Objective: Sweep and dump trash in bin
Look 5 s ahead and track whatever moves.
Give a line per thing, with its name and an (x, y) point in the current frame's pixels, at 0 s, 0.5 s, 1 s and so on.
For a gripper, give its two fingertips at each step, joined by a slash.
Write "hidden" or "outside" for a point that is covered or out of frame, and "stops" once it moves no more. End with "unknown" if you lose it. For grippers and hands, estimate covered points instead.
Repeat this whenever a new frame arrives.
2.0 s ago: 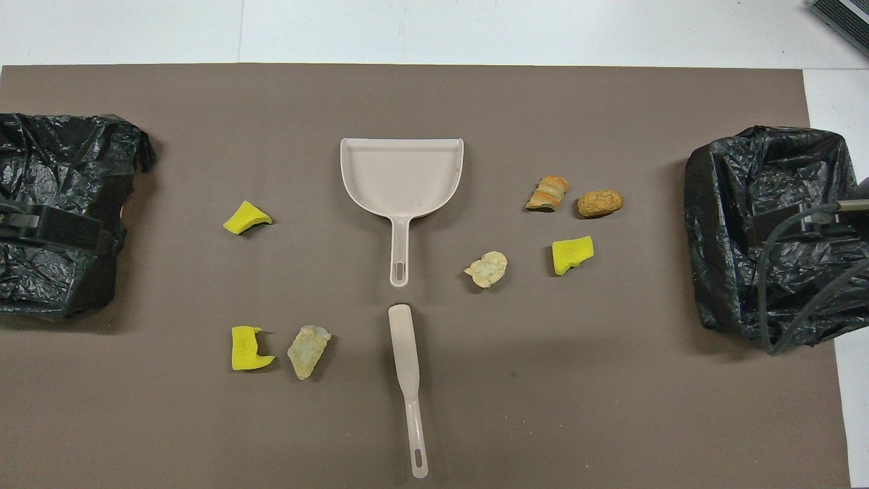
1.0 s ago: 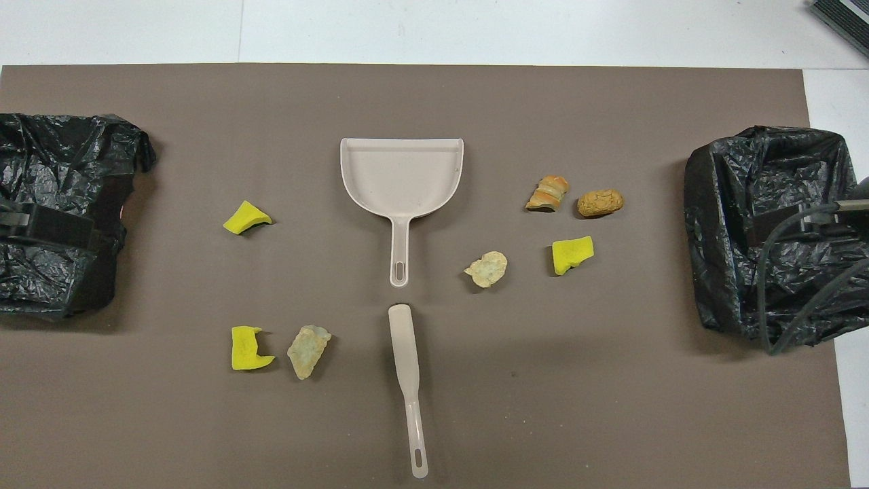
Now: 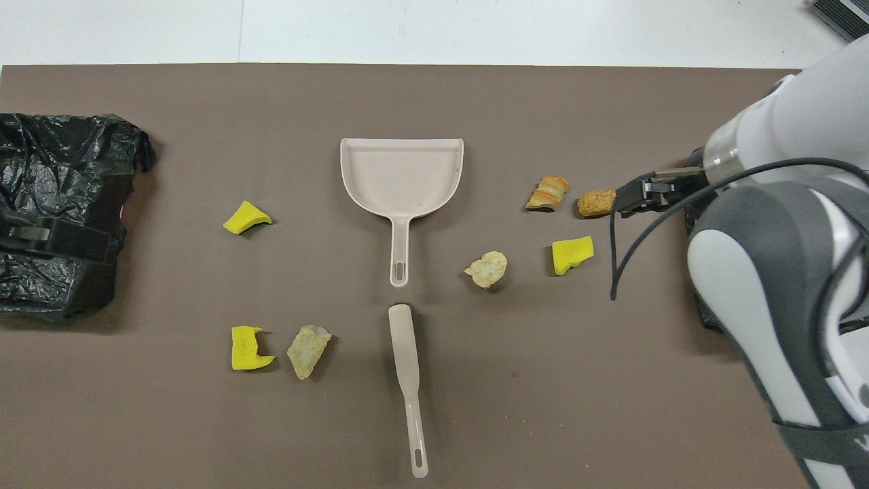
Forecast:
beige dustpan: (402, 190) (402, 190) (402, 190) (402, 190) (402, 190) (402, 190) (401, 188) (402, 187) (399, 173) (403, 169) (423, 217)
beige hand brush: (409, 387) (409, 387) (409, 387) (409, 387) (409, 387) (406, 387) (386, 389) (369, 390) (346, 371) (287, 328) (192, 275)
robot's left gripper: (105, 253)/(19, 243) (212, 303)/(134, 291) (337, 358)/(272, 351) (409, 397)/(351, 394) (436, 411)/(383, 413) (419, 413)/(397, 414) (398, 416)/(384, 417) (376, 423)/(362, 424) (358, 405)/(344, 407) (308, 350)/(292, 354) (192, 302)/(175, 303)
robot's right gripper: (689, 209)/(624, 210) (566, 206)/(509, 198) (480, 218)/(428, 204) (460, 228)/(410, 216) (452, 251)/(400, 246) (432, 256)/(390, 255) (411, 263)/(389, 263) (422, 251)/(390, 252) (424, 238)/(408, 242) (456, 220)/(440, 229) (501, 249)/(491, 264)

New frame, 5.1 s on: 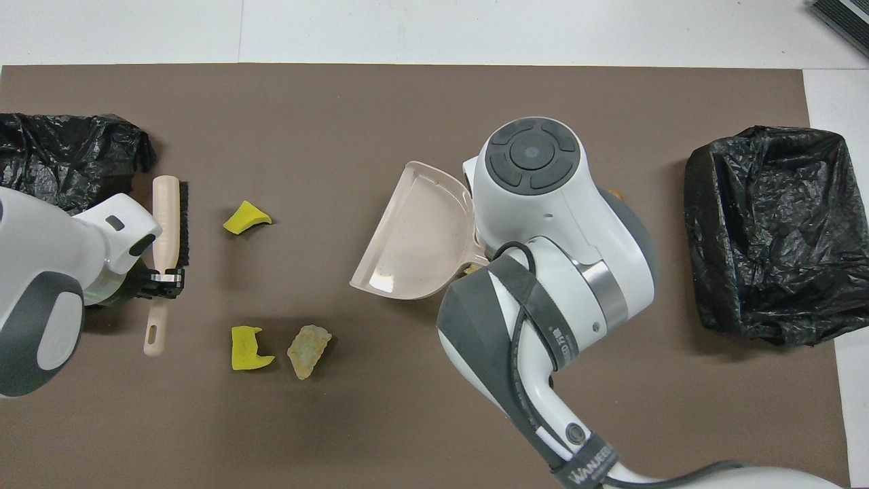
beige dustpan: (429, 238) (435, 302) (435, 326) (427, 324) (424, 322) (424, 322) (424, 322) (424, 322) (423, 322) (419, 324) (412, 326)
beige hand brush: (164, 261) (180, 249) (200, 254) (254, 280) (296, 312) (316, 332) (334, 351) (297, 381) (237, 392) (221, 407) (270, 401)
yellow sponge piece: (247, 217) (247, 217) (247, 217) (297, 237) (340, 270) (361, 286) (387, 293) (371, 284) (367, 283) (364, 283) (358, 285)
L-shaped yellow sponge piece: (250, 349) (250, 349) (250, 349) (250, 349) (250, 349) hidden hidden hidden hidden (255, 347) (283, 338)
large bread chunk: (308, 350) (308, 350) (308, 350) (308, 350) (309, 353) (311, 356) hidden (316, 360) (316, 360) (316, 360) (324, 361)
robot's left gripper: (169, 291)/(153, 292) (179, 275)/(164, 275) (198, 280)/(184, 279) (259, 302)/(246, 299) (289, 338)/(276, 333) (323, 367)/(311, 362) (343, 374)/(328, 370) (307, 408)/(291, 407) (237, 407)/(221, 413) (226, 431)/(211, 438) (286, 423)/(272, 429)
robot's right gripper: (511, 257)/(503, 275) (517, 286)/(517, 305) (512, 305)/(514, 324) (504, 302)/(505, 320) (498, 303)/(499, 320) (499, 305)/(500, 323) (498, 308)/(498, 326) (498, 306)/(499, 324) (498, 306)/(499, 324) (491, 310)/(492, 328) (488, 311)/(489, 328)

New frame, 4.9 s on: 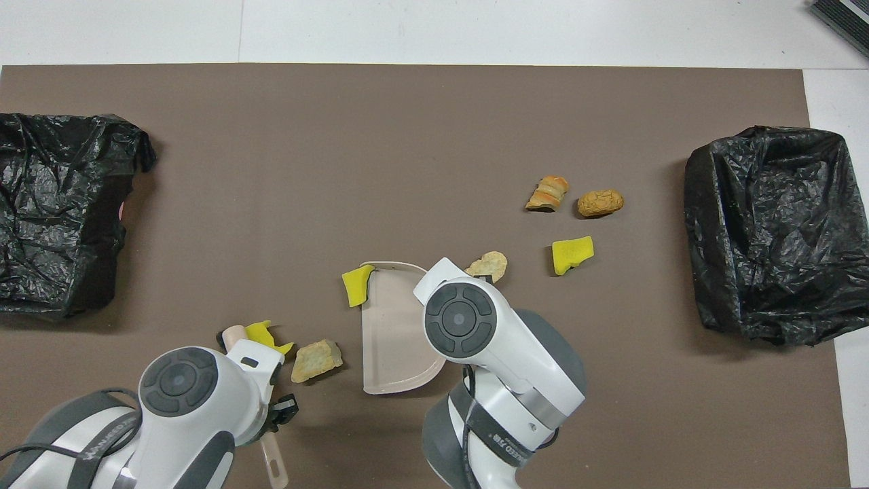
beige dustpan: (413, 326) (410, 326) (409, 326) (411, 319) (418, 299) (445, 276) (517, 256) (590, 237) (704, 241) (799, 223) (850, 217)
beige hand brush: (255, 405) (329, 386) (378, 372) (358, 358) (328, 344) (324, 351) (321, 366) (320, 384) (377, 430) (402, 448) (410, 451)
yellow sponge piece: (357, 285) (360, 285) (396, 278) (398, 272) (406, 253) (434, 226) (502, 206) (572, 186) (681, 190) (782, 170) (845, 166)
L-shaped yellow sponge piece: (267, 341) (346, 324) (402, 312) (398, 308) (389, 287) (415, 262) (485, 243) (557, 226) (673, 229) (769, 211) (838, 205)
large bread chunk: (316, 360) (357, 365) (400, 355) (393, 352) (382, 332) (405, 308) (476, 292) (549, 276) (666, 281) (760, 261) (830, 255)
robot's left gripper: (270, 425)/(255, 431) (344, 408)/(331, 413) (390, 395)/(376, 396) (365, 379)/(350, 381) (340, 368)/(325, 370) (332, 375)/(317, 377) (316, 384)/(300, 386) (328, 409)/(312, 410) (387, 456)/(372, 458) (412, 482)/(397, 483) (419, 485)/(405, 486)
robot's right gripper: (488, 311)/(489, 328) (486, 310)/(487, 327) (486, 309)/(487, 326) (486, 305)/(487, 322) (495, 289)/(495, 307) (527, 267)/(526, 286) (590, 235)/(589, 254) (686, 225)/(687, 244) (800, 233)/(803, 252) outside outside

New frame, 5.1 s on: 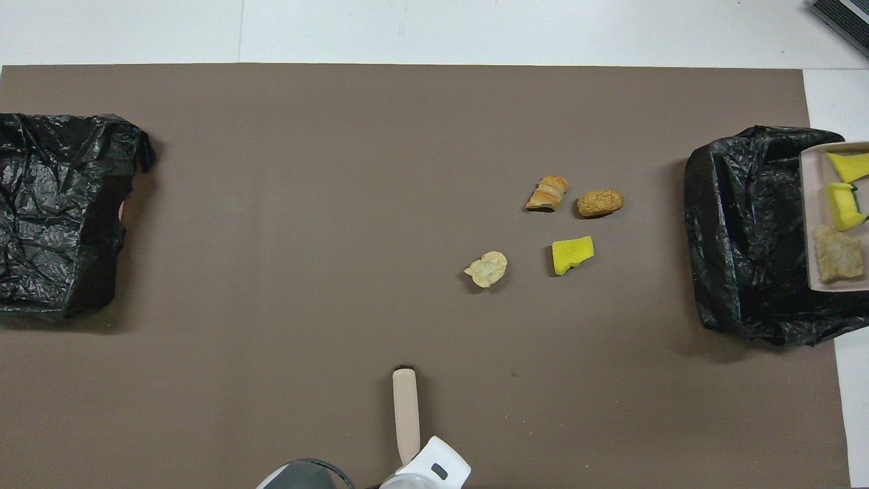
beige dustpan: (855, 216) (855, 209) (857, 200) (860, 188) (861, 183) (853, 194) (833, 195) (790, 184) (724, 169) (620, 164) (516, 166)
yellow sponge piece: (851, 166) (858, 160) (859, 151) (859, 144) (833, 152) (793, 171) (789, 167) hidden (789, 167) stops
L-shaped yellow sponge piece: (846, 205) (858, 198) (859, 190) (855, 185) (822, 191) (783, 208) (783, 208) hidden (783, 208) hidden (783, 208)
large bread chunk: (838, 254) (783, 254) (783, 254) (783, 254) (783, 254) (783, 254) (783, 254) (783, 254) (783, 254) hidden (783, 254)
robot's left gripper: (419, 484)/(405, 486) (419, 483)/(404, 485) (433, 478)/(386, 482) (390, 359)/(334, 364) (283, 264)/(217, 264) (184, 246)/(104, 241) (92, 241)/(1, 237) (73, 224)/outside (63, 223)/outside stops
robot's right gripper: outside outside outside outside outside outside outside outside (812, 232)/(795, 245) (681, 235)/(662, 242) (543, 240)/(525, 243)

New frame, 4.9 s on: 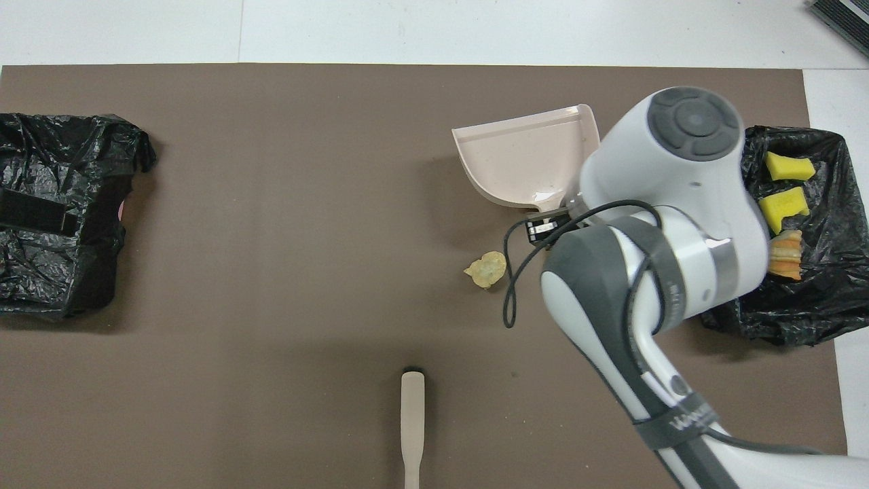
beige dustpan: (534, 166) (443, 166) (422, 168) stops
beige hand brush: (413, 443) (413, 443) (413, 443) (413, 443) (413, 443) (413, 443) (413, 443) (413, 443) (414, 443) (421, 435) (468, 397)
robot's left gripper: (64, 224)/outside (64, 225)/outside (63, 226)/outside (63, 226)/outside (63, 226)/outside (63, 235)/outside (144, 210)/(63, 200) (289, 197)/(223, 192) (387, 206)/(331, 202) (422, 218)/(370, 215) (435, 214)/(387, 213)
robot's right gripper: (567, 239)/(548, 243) (454, 235)/(436, 235) (429, 232)/(412, 231) (440, 230)/(390, 229) (453, 287)/(397, 288) (441, 393)/(384, 395) (443, 457)/(388, 458) outside outside outside/(408, 488) (467, 444)/(452, 441)

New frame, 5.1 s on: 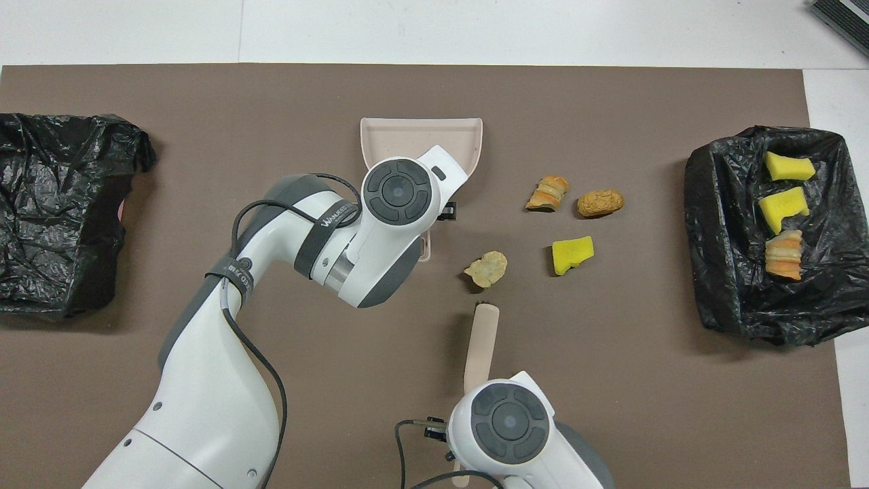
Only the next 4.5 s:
beige dustpan: (421, 170) (417, 165) (407, 165) (393, 190) (395, 214) (397, 233) (394, 249) (400, 262) stops
beige hand brush: (474, 393) (550, 340) (611, 294) (655, 248) (636, 241) (596, 253) (580, 255) (525, 266) (458, 283) (482, 287)
pale bread scrap: (486, 269) (486, 269) (486, 269) (486, 269) (486, 269) (486, 269) (486, 269) (484, 270) (434, 292) (432, 296)
notched yellow sponge piece: (572, 254) (572, 254) (572, 254) (572, 254) (571, 254) (567, 256) (554, 261) (519, 270) hidden (485, 287)
striped croissant piece: (547, 194) (547, 194) (547, 194) (547, 194) (547, 194) (539, 192) (531, 192) (485, 197) (438, 196) (444, 206)
brown oval nugget: (599, 204) (599, 204) (599, 204) (597, 204) (589, 204) (553, 216) (539, 220) (487, 229) (387, 259) (377, 264)
robot's left gripper: (435, 212)/(388, 211) (421, 207)/(404, 207) (407, 203)/(390, 201) (375, 238)/(359, 229) (364, 258)/(351, 247) (351, 270)/(341, 257) (334, 279)/(327, 263) (343, 292)/(337, 276) stops
robot's right gripper: (473, 439)/(458, 435) (547, 387)/(532, 384) (617, 337)/(602, 337) (677, 279)/(662, 283) (656, 274)/(642, 278) (613, 286)/(599, 290) (599, 290)/(586, 293) (534, 302)/(521, 303) (464, 325)/(450, 326) (483, 330)/(468, 331)

